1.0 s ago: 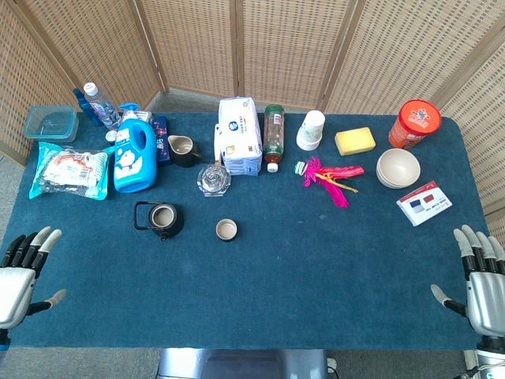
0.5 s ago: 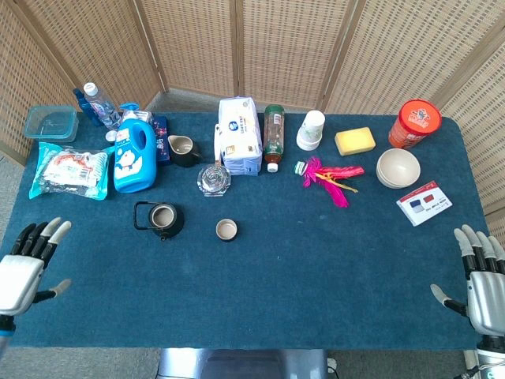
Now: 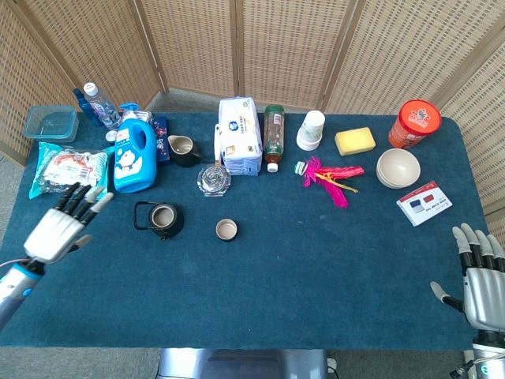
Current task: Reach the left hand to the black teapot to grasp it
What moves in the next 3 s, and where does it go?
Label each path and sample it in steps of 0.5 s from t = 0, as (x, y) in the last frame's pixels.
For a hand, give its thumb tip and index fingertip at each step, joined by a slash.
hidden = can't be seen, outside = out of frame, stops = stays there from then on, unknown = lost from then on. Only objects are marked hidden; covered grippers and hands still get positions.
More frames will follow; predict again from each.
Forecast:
black teapot: (163, 220) (163, 220) (166, 220) (166, 220) (162, 224) (167, 223) (183, 223)
left robot hand: (90, 236)/(111, 194) (137, 225)/(162, 191) (151, 222)/(176, 189) (160, 217)/(177, 196) (170, 210)/(166, 216) (180, 203)/(172, 214) (198, 201)/(189, 211)

